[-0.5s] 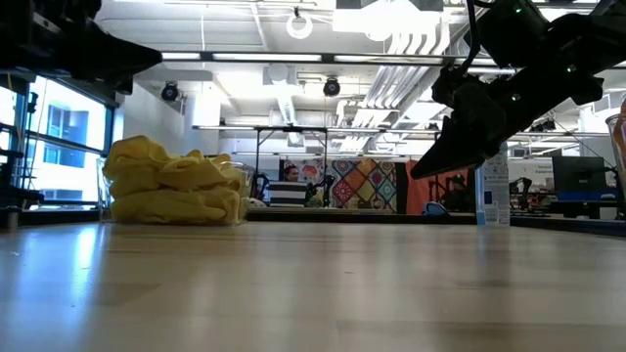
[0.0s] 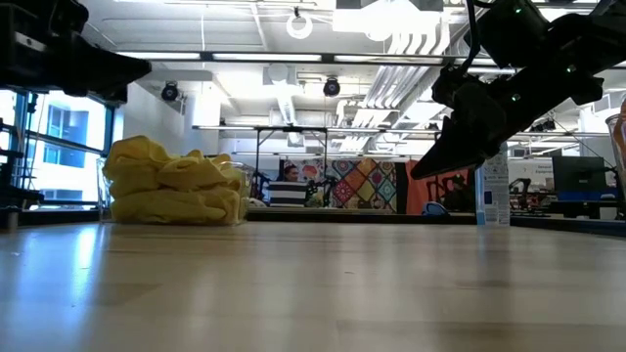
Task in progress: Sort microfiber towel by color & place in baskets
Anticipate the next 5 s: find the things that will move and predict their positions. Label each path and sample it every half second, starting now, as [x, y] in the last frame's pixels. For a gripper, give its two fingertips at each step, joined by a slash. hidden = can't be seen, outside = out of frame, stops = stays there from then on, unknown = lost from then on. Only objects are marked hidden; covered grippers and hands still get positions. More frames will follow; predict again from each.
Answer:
robot's right gripper: [411, 175]/[411, 176] [411, 175]/[411, 176] [411, 175]/[411, 176] [394, 149]/[394, 149] [436, 110]/[436, 110] [487, 85]/[487, 85] [517, 80]/[517, 80] [529, 100]/[529, 100] [532, 113]/[532, 113] stops

